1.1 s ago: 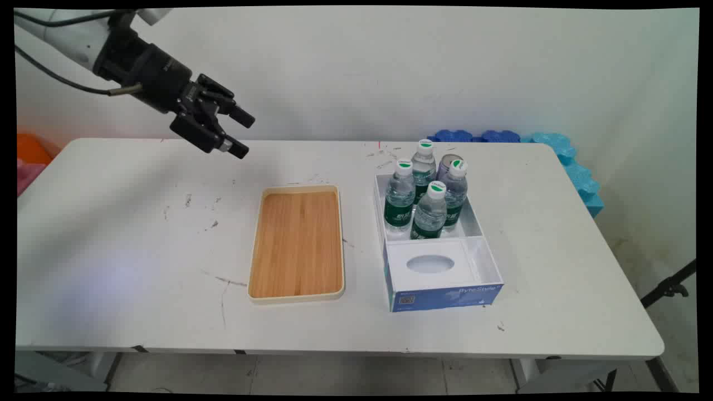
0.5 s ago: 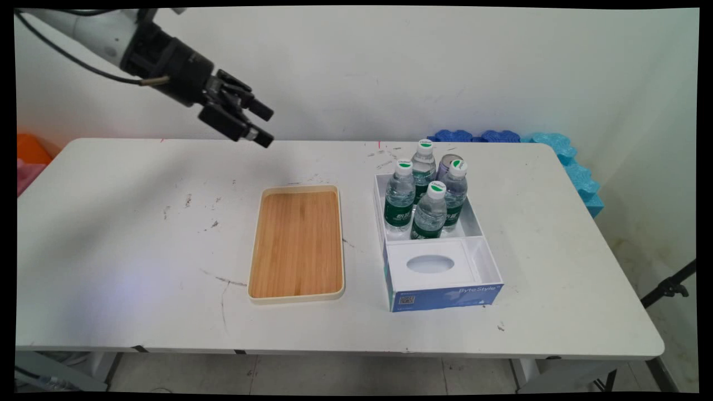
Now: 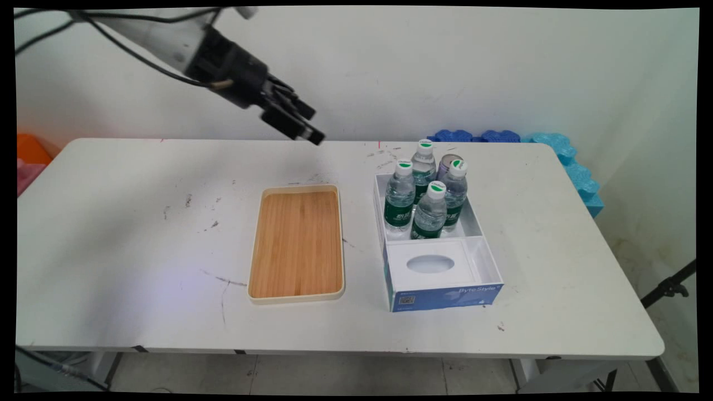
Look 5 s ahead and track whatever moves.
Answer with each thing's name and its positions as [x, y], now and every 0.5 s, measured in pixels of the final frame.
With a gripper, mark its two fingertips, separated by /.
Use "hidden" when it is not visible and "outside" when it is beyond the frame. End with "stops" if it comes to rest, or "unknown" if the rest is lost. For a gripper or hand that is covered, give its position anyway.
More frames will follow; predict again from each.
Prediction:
water bottle with green label: [399, 198] [399, 198] [399, 198] [399, 198] [399, 198] [400, 198] [402, 190] [397, 173] [370, 152] [326, 163] [306, 194]
gripper: [322, 140]/[313, 115] [361, 161]/[349, 135] [381, 184]/[368, 155] [390, 198]/[379, 168] [399, 205]/[388, 175] [409, 208]/[398, 182] [412, 198]/[403, 179] [407, 179]/[398, 161] [378, 158]/[372, 139] [329, 170]/[330, 149] [308, 204]/[310, 181]

